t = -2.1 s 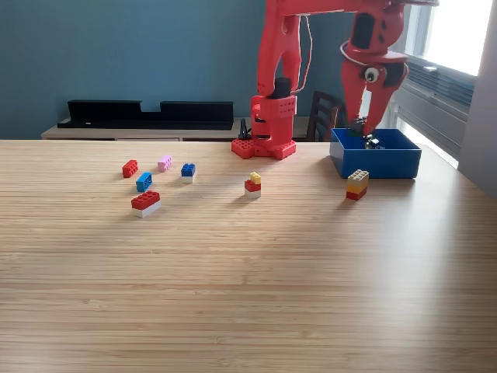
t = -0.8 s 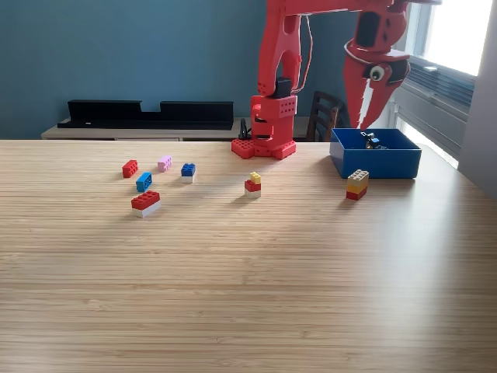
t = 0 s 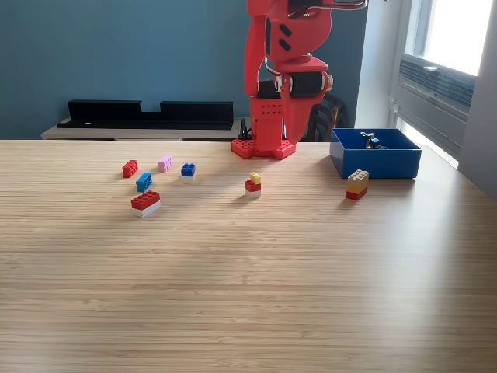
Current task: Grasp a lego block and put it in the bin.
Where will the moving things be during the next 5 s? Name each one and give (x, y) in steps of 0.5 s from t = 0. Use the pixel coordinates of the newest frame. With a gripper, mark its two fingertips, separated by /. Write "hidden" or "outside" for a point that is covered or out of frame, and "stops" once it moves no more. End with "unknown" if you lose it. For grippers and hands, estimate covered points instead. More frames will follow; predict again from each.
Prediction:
yellow, red and white lego stack: (253, 186) (253, 186) (253, 186) (253, 186) (253, 186) (253, 186) (253, 186) (253, 186) (253, 186) (249, 181) (273, 145)
gripper: (294, 145)/(294, 145) (286, 150)/(286, 150) (290, 152)/(290, 152) (282, 160)/(282, 160) (256, 160)/(265, 171) (261, 149)/(283, 162) (254, 168)/(276, 179) (249, 188)/(268, 198) (243, 193)/(257, 200) (242, 195)/(245, 196) (242, 164)/(244, 164)

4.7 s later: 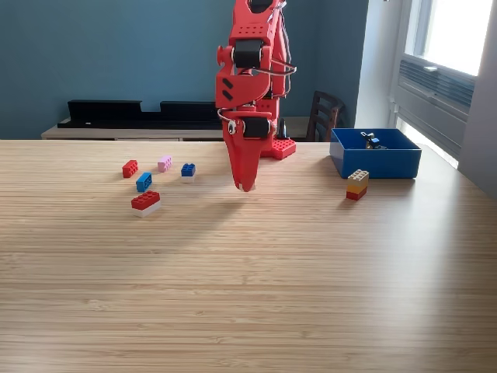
yellow, red and white lego stack: (247, 179) (290, 122) (332, 117) (375, 125) hidden hidden hidden hidden hidden hidden hidden
gripper: (240, 192)/(243, 193) (274, 134)/(277, 133) (371, 107)/(378, 106) (369, 133)/(375, 135) (380, 131)/(409, 139) (391, 119)/(394, 119) (367, 127)/(367, 127) (356, 130)/(356, 130) (322, 123)/(322, 123) (267, 134)/(267, 134) (266, 140)/(266, 140)

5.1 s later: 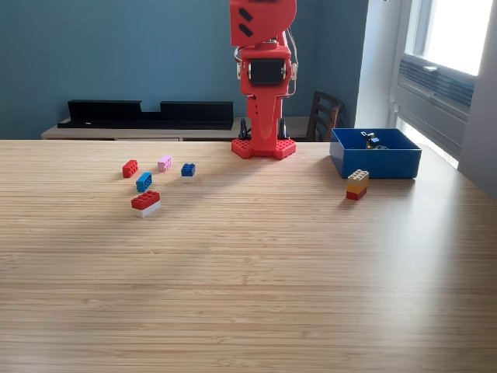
tan, yellow and red lego stack: (357, 185) (357, 185) (357, 185) (357, 185) (357, 185) (357, 185) (357, 185) (353, 183) (367, 150) (390, 112) (389, 130)
gripper: (266, 140)/(266, 140) (266, 141)/(266, 141) (276, 141)/(276, 141) (346, 137)/(359, 141) (344, 152)/(381, 166) (334, 171)/(369, 186) (339, 187)/(373, 199) (343, 195)/(350, 197) (362, 159)/(368, 161) (385, 123)/(392, 124) (381, 118)/(387, 119)

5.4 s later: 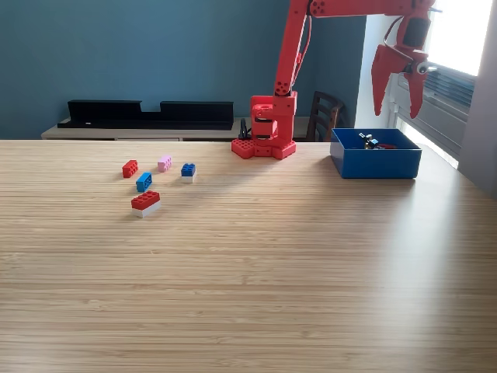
gripper: (380, 118)/(405, 121) (391, 119)/(401, 120) (323, 137)/(323, 137) (283, 145)/(283, 145) (249, 143)/(249, 143) (173, 132)/(173, 132) (136, 143)/(109, 144) (160, 175)/(131, 179) (155, 184)/(130, 185) (147, 189)/(127, 189) (143, 190)/(139, 190)

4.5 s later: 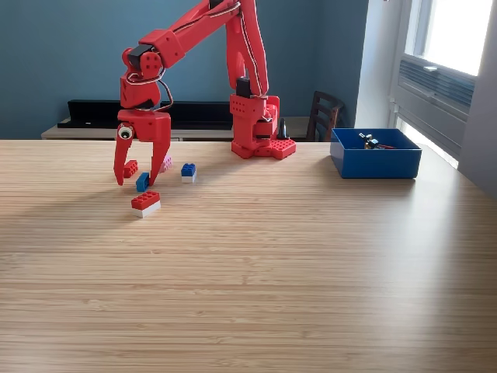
light blue lego brick: (143, 182) (142, 182) (155, 166) (242, 140) (366, 124) (393, 122) (382, 142) stops
gripper: (147, 189)/(127, 189) (143, 190)/(139, 190) (145, 177)/(141, 177) (235, 146)/(233, 147) (378, 130)/(381, 131) (403, 110)/(408, 111) (403, 112)/(429, 113) (344, 139)/(344, 139) (251, 147)/(251, 147) (238, 146)/(238, 146) (163, 138)/(163, 138)

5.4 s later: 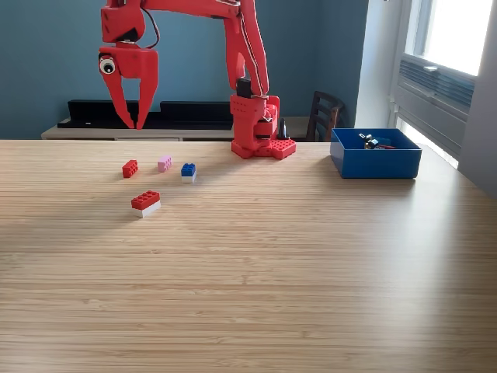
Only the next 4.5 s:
pink lego brick: (165, 163) (165, 163) (165, 163) (165, 163) (165, 163) (165, 163) (169, 163) (170, 164) (163, 141) (216, 119)
gripper: (135, 129)/(135, 129) (154, 143)/(154, 143) (166, 134)/(165, 134) (181, 135)/(165, 136) (182, 151)/(166, 153) (178, 159)/(161, 160) (181, 168)/(168, 168) (174, 170)/(170, 169) (169, 162)/(166, 162) (200, 109)/(197, 109)

